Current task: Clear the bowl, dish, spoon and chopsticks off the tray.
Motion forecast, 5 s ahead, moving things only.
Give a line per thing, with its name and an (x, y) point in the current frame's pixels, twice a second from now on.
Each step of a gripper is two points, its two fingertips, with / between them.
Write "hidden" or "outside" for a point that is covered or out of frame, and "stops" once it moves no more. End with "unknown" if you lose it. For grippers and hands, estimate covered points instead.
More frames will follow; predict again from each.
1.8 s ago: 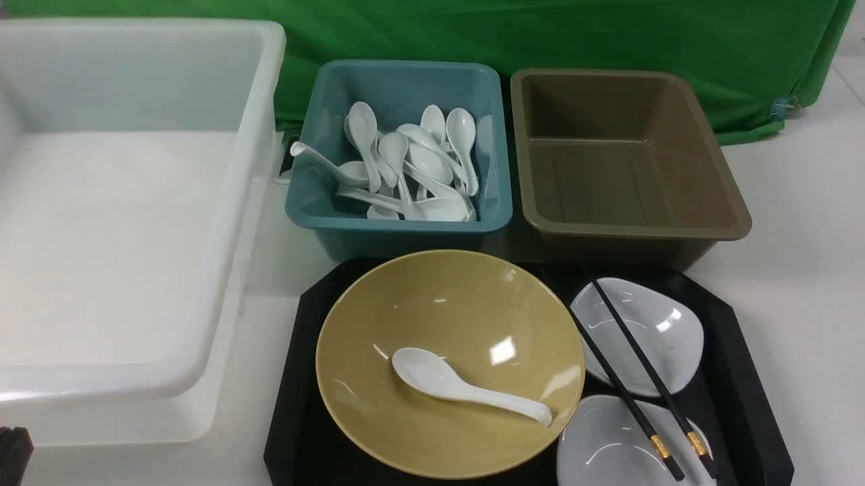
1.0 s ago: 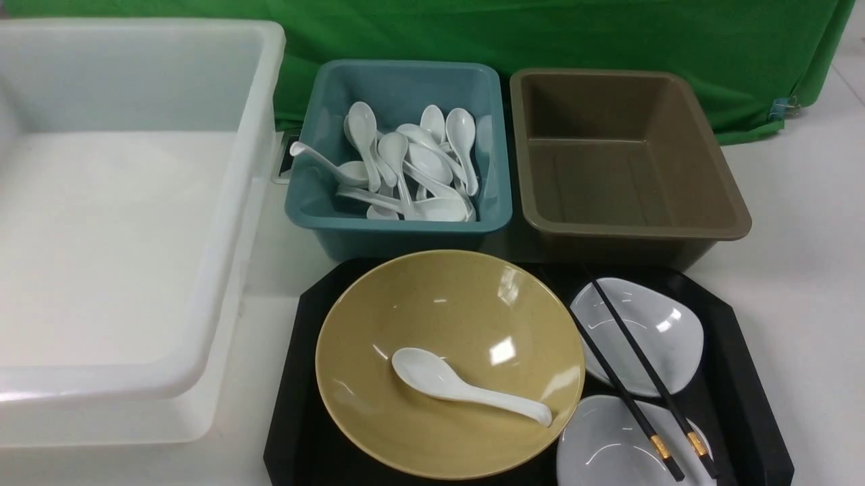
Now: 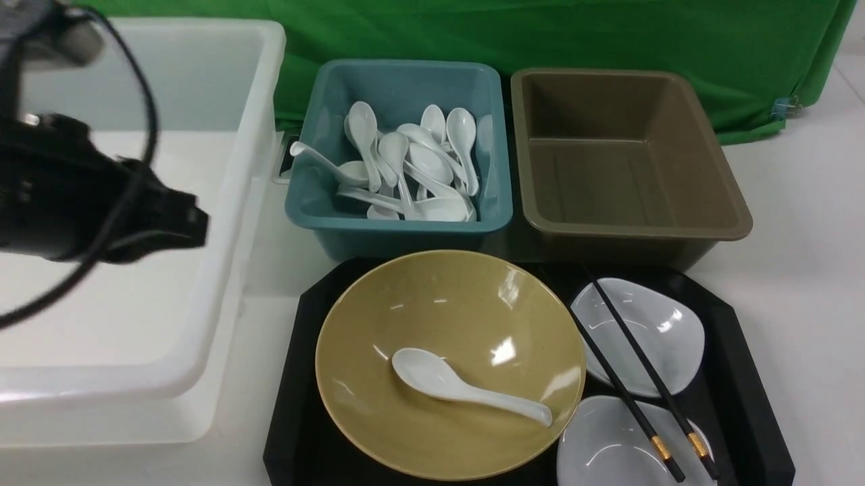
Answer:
black chopstick: (619, 385) (619, 385) (619, 385) (619, 385) (635, 375) (675, 279) (686, 152) (630, 152) (585, 191) (573, 192) (573, 192)
black chopstick: (651, 374) (651, 374) (651, 374) (651, 374) (647, 371) (682, 280) (693, 157) (635, 153) (603, 189) stops
robot's left gripper: (197, 226)/(198, 226) (413, 282)/(414, 282) (476, 266)/(477, 266) (472, 250)/(473, 251) (471, 248)/(472, 249) (472, 247)/(472, 248) (528, 80)/(529, 80) (526, 90)/(526, 90) (480, 271)/(481, 271) (498, 355)/(508, 393) (500, 380)/(505, 406)
robot's right gripper: outside (714, 310)/(714, 310) (603, 358)/(661, 339) (591, 353)/(637, 337) (606, 361)/(623, 356) (640, 343)/(647, 340) (666, 82)/(674, 81) (612, 93)/(622, 94) (659, 107)/(665, 107) (800, 195)/(801, 195) (799, 275)/(800, 274)

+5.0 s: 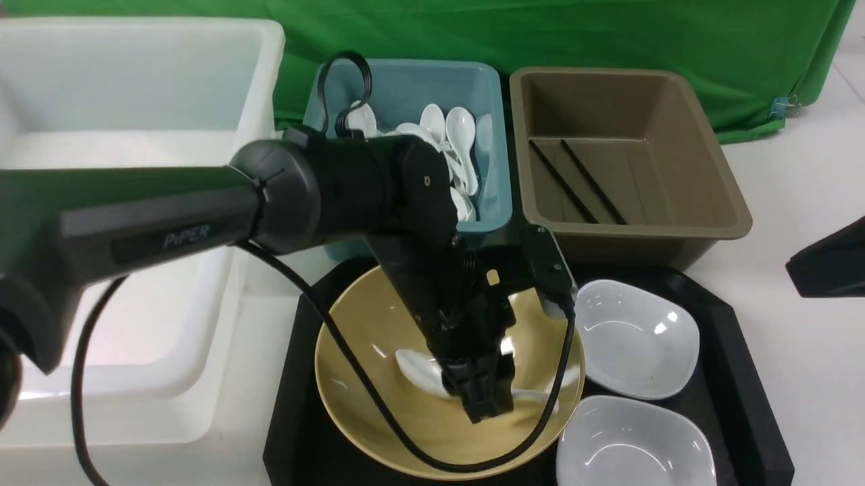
tan bowl: (450, 363) (450, 363) (450, 363) (450, 363) (450, 363) (389, 341) (237, 287) (85, 232) (11, 238) (1, 264) (0, 269)
white spoon: (466, 382) (441, 288) (415, 194) (415, 207) (415, 207) (415, 207) (415, 207) (415, 207) (415, 207) (415, 207) hidden
robot's left gripper: (500, 380)/(505, 406) (534, 120)/(537, 123) (455, 96)/(471, 108) (360, 193)/(370, 196) (325, 268)/(376, 288) (352, 320)/(373, 327) (207, 99)/(211, 98) outside outside outside (295, 130)/(296, 130)
robot's right gripper: (799, 275)/(800, 274) (773, 236)/(774, 235) (751, 107)/(753, 106) (741, 136)/(743, 134) (737, 216)/(739, 213) (738, 231)/(739, 228) (568, 144)/(569, 140) (229, 33)/(231, 29) (203, 67)/(205, 63) (339, 63)/(341, 60) (774, 90)/(777, 88)

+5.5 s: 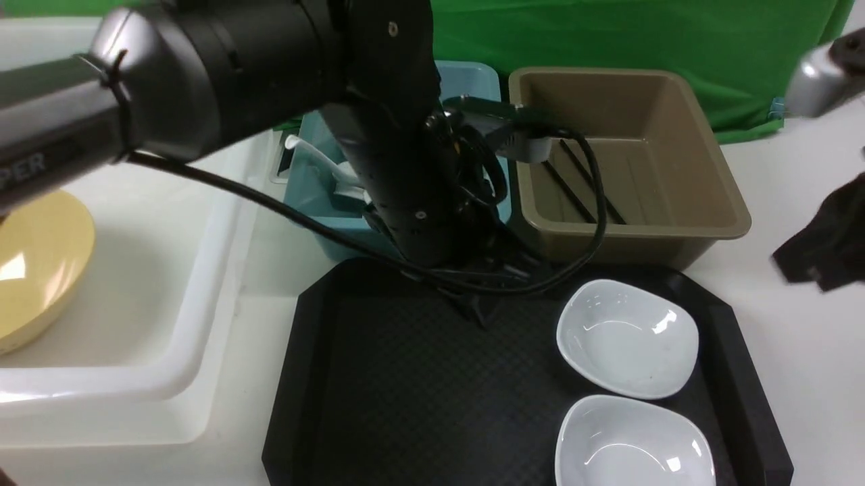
small white dish: (637, 456) (637, 456) (625, 449) (503, 359) (219, 150) (144, 188) (120, 288) (121, 327) stops
small white dish: (631, 340) (631, 340) (627, 332) (624, 327) (624, 327) (624, 327) (624, 327) (624, 327) (624, 327) (624, 327) (608, 329)
robot's left gripper: (475, 298)/(488, 305) (359, 268)/(360, 269) (320, 367)/(320, 368) (208, 279)/(209, 280) outside outside outside outside (162, 210)/(164, 210) (391, 249)/(392, 250) (418, 253)/(419, 253)
robot's right gripper: (778, 269)/(782, 266) outside/(615, 442) outside/(588, 485) (521, 398)/(524, 395) (188, 71)/(192, 69) (88, 251)/(92, 248) (107, 288)/(112, 282) (112, 309)/(135, 287) (418, 32)/(419, 31) (568, 378)/(604, 339) (573, 376)/(595, 358)

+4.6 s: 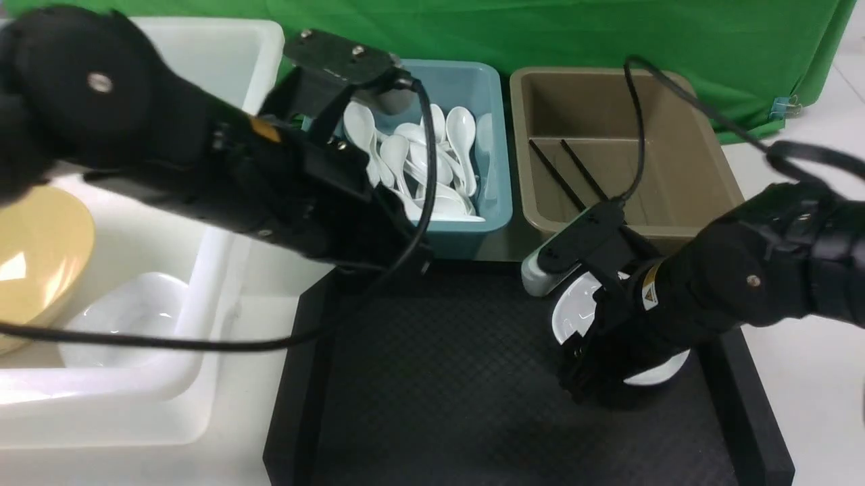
small white dish: (624, 327) (604, 330) (458, 234) (216, 143) (114, 279) (105, 319) (122, 330) stops
robot's left gripper: (413, 240)/(414, 241) (413, 254)/(414, 255) (216, 170)/(218, 170) outside outside outside (67, 157)/(68, 157) (187, 215)/(189, 216) (68, 306)/(70, 307) (58, 310)/(60, 311) outside
robot's right gripper: (572, 376)/(610, 341) (576, 363)/(587, 353) (490, 221)/(493, 218) (75, 153)/(79, 150) (89, 290)/(93, 286) (81, 299)/(109, 269) outside outside outside outside outside

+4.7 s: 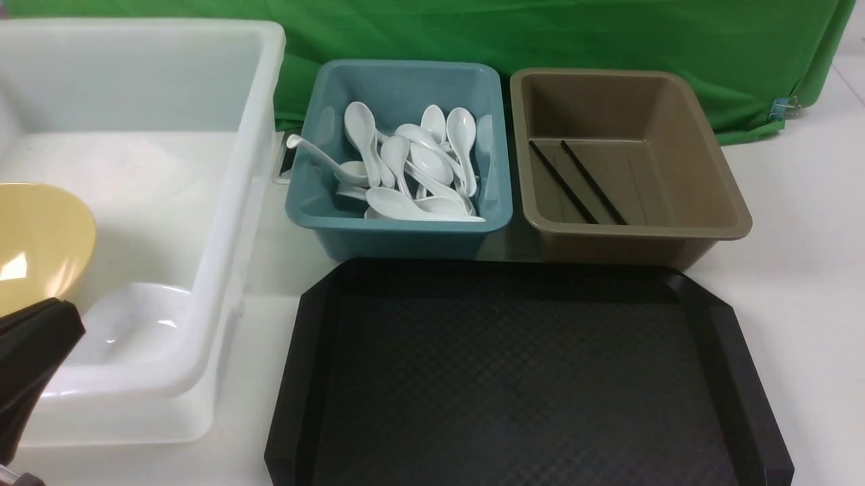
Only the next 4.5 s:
robot's left gripper: (57, 310)/(59, 311) outside (14, 437)/(19, 438) stops

